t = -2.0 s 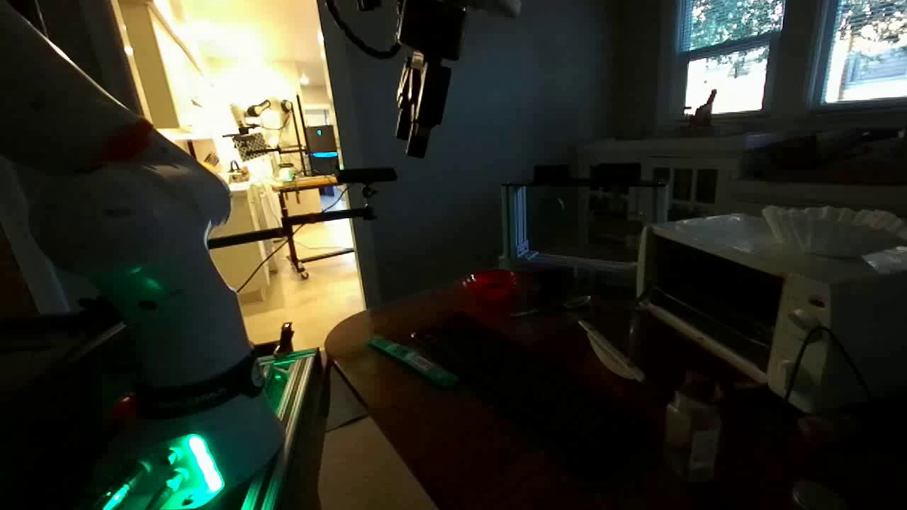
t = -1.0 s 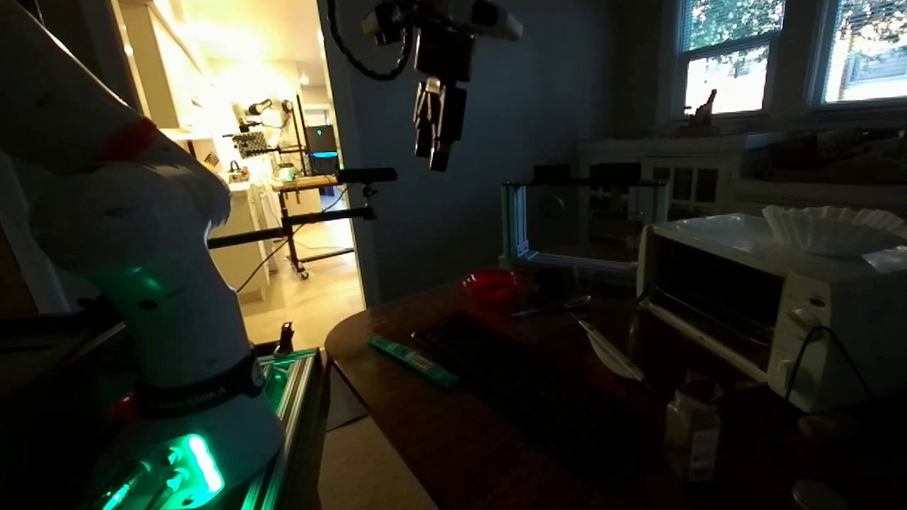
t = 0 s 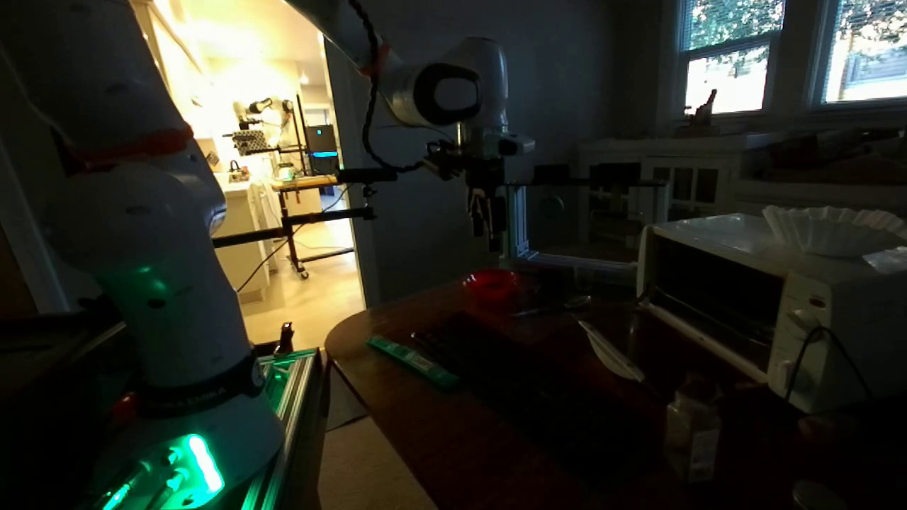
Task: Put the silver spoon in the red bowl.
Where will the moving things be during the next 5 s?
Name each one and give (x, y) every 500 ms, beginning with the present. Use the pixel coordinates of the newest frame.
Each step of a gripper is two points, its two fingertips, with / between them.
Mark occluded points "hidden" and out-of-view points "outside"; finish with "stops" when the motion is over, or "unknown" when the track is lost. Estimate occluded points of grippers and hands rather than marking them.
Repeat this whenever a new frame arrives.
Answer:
black robot gripper: (496, 251)/(479, 237) (518, 276)/(507, 260) (529, 289)/(517, 272) (538, 295)/(526, 278) (544, 299)/(531, 282) (552, 302)/(538, 285) (558, 306)/(539, 291) (560, 310)/(537, 296) stops

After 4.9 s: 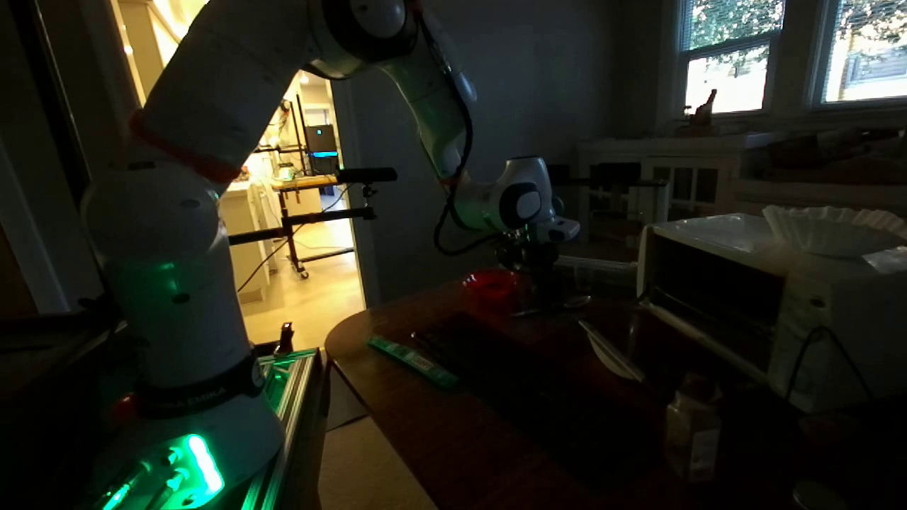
silver spoon: (554, 306) (554, 306) (555, 307) (552, 302) (541, 261) (511, 233) (492, 235) (508, 238) (509, 242) (498, 257) (492, 273)
black robot gripper: (557, 313)/(534, 300) (549, 310)/(541, 304) (550, 309)/(545, 306) (547, 304)/(543, 301) (543, 262)/(539, 261) (512, 234)/(508, 233) (492, 237)/(488, 235) (509, 239)/(505, 239) (510, 243)/(506, 243) (500, 257)/(496, 257) (494, 273)/(490, 273)

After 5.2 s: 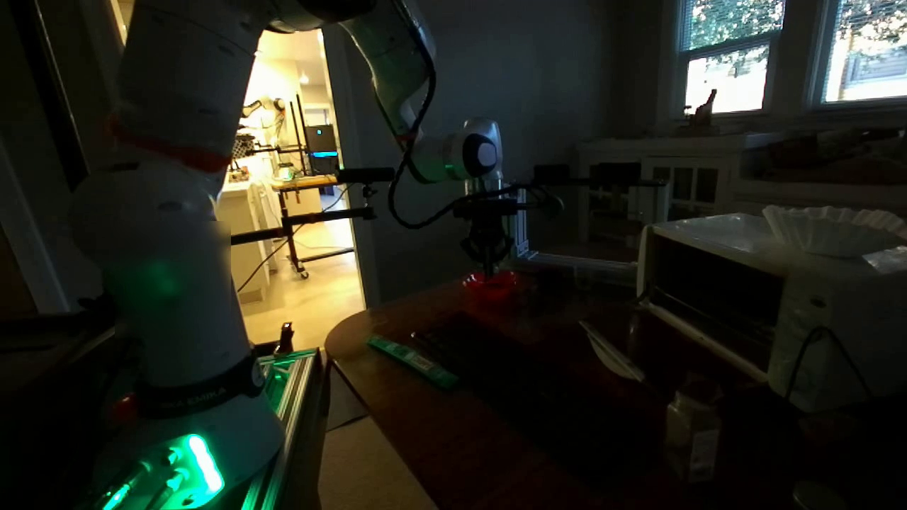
silver spoon: (490, 279) (495, 284) (497, 288) (500, 292) (501, 293) (503, 297) (504, 302) stops
black robot gripper: (492, 279)/(488, 279) (496, 283)/(492, 283) (499, 287)/(495, 287) (501, 291)/(497, 291) (503, 292)/(499, 292) (505, 292)/(500, 292) (506, 292)/(501, 292) (509, 291)/(500, 291) (517, 286)/(492, 289) (524, 281)/(483, 287) (527, 262)/(483, 268)

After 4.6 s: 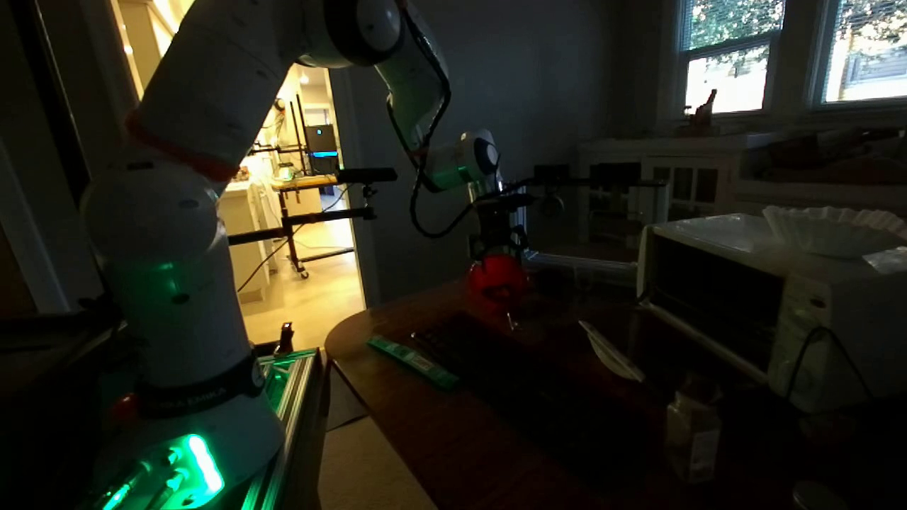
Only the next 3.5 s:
black robot gripper: (526, 281)/(482, 286) (527, 257)/(483, 263) (529, 234)/(484, 241) (530, 212)/(485, 219) (521, 207)/(482, 214) stops

